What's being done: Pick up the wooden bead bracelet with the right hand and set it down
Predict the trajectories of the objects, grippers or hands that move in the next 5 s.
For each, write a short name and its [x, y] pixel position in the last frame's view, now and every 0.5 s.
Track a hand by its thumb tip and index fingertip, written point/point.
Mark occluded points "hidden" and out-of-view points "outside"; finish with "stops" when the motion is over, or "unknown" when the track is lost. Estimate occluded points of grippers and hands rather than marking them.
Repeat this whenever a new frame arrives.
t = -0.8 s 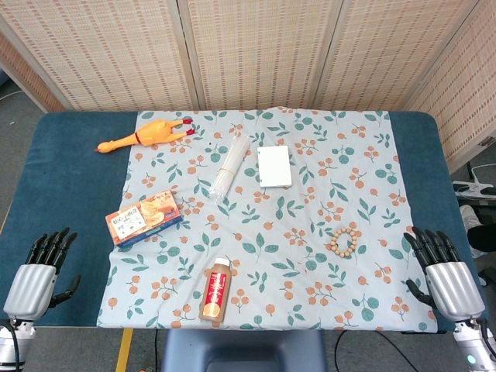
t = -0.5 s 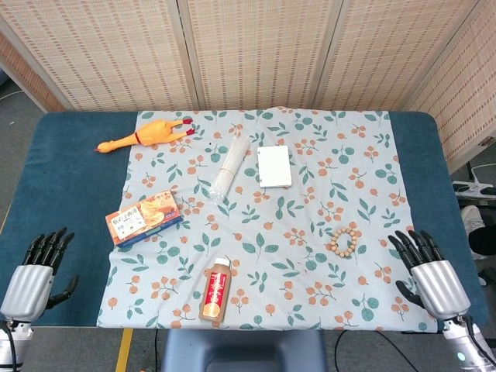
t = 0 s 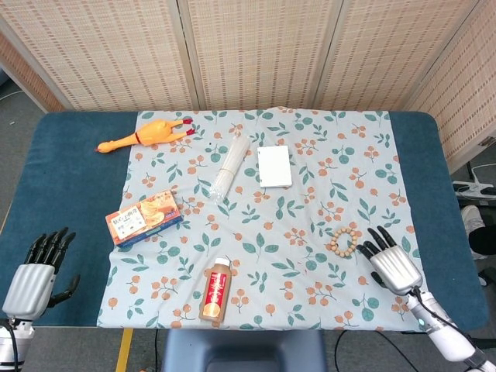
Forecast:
wooden bead bracelet: [343, 242] [343, 242] [343, 242] [336, 247] [323, 237] [304, 222] [292, 237] [295, 240] [296, 242] [296, 241] [306, 232]
right hand: [372, 274]/[357, 246] [359, 268]/[346, 246] [353, 263]/[342, 246] [340, 257]/[335, 247] [323, 239]/[321, 237] [310, 217]/[297, 224] [308, 219]/[278, 239] [307, 227]/[279, 241] [303, 233]/[278, 242] [296, 241]/[278, 241] [304, 244]/[292, 238]

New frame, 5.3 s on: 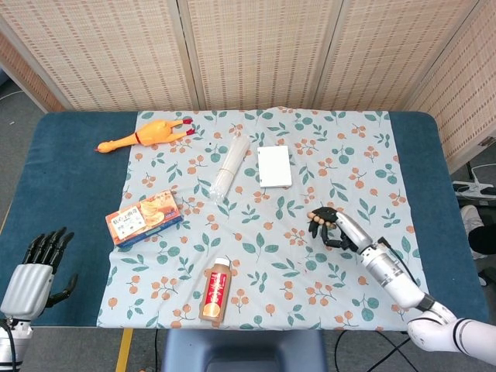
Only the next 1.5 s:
wooden bead bracelet: [321, 221] [338, 227] [343, 237] [343, 241]
right hand: [324, 235]/[312, 235] [342, 236]/[333, 228] [351, 255]/[338, 233] [356, 267]/[340, 230]

